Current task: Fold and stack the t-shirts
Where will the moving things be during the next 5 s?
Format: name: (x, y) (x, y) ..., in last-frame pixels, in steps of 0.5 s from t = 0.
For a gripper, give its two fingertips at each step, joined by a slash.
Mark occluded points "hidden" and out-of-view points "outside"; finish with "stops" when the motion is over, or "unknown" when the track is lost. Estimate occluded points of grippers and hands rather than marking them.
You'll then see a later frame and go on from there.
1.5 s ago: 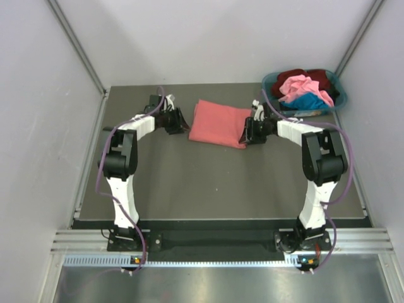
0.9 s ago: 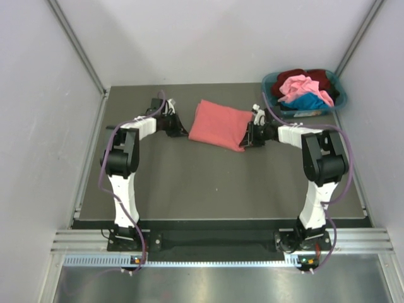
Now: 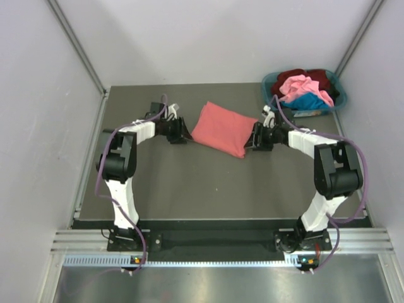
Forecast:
folded coral t-shirt: (224, 129) (221, 131) (218, 133) (216, 134) (216, 134) (216, 134) (215, 134) (212, 134) stops
robot's left gripper: (187, 142)/(193, 140) (191, 139)/(191, 139) (188, 151)/(188, 151) (183, 116)/(188, 114) (189, 122)/(196, 121) (194, 118)/(194, 118) (192, 121)/(192, 121) (186, 120)/(186, 120) (181, 120)/(186, 117) (180, 113)/(184, 111) (184, 140)/(188, 137)
robot's right gripper: (245, 147)/(252, 149) (254, 147)/(254, 147) (252, 144)/(254, 144) (237, 137)/(239, 138) (239, 143)/(244, 143) (242, 144)/(249, 144) (238, 146)/(244, 147) (238, 150)/(239, 150) (238, 148)/(242, 149) (236, 117)/(237, 118) (230, 130)/(231, 131)

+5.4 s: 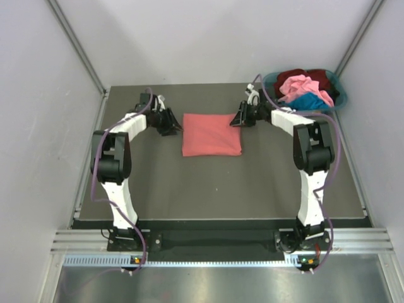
folded coral t-shirt: (211, 135) (211, 135) (211, 135) (211, 135) (204, 131) (175, 121) (145, 111) (135, 108) (131, 107) stops
robot's left gripper: (178, 133)/(183, 130) (182, 138)/(187, 135) (177, 135)/(184, 132) (185, 134)/(186, 134) (182, 127)/(182, 127) (149, 114)/(149, 114) (120, 110)/(120, 110) (110, 103)/(110, 103) (107, 104)/(112, 100) (136, 107)/(150, 98) (172, 119)/(185, 120)
robot's right gripper: (230, 125)/(232, 126) (237, 139)/(239, 139) (245, 129)/(249, 129) (238, 134)/(243, 134) (239, 134)/(243, 134) (239, 134)/(244, 134) (240, 133)/(245, 133) (239, 133)/(244, 133) (238, 132)/(246, 131) (243, 123)/(262, 122) (255, 124)/(275, 124)

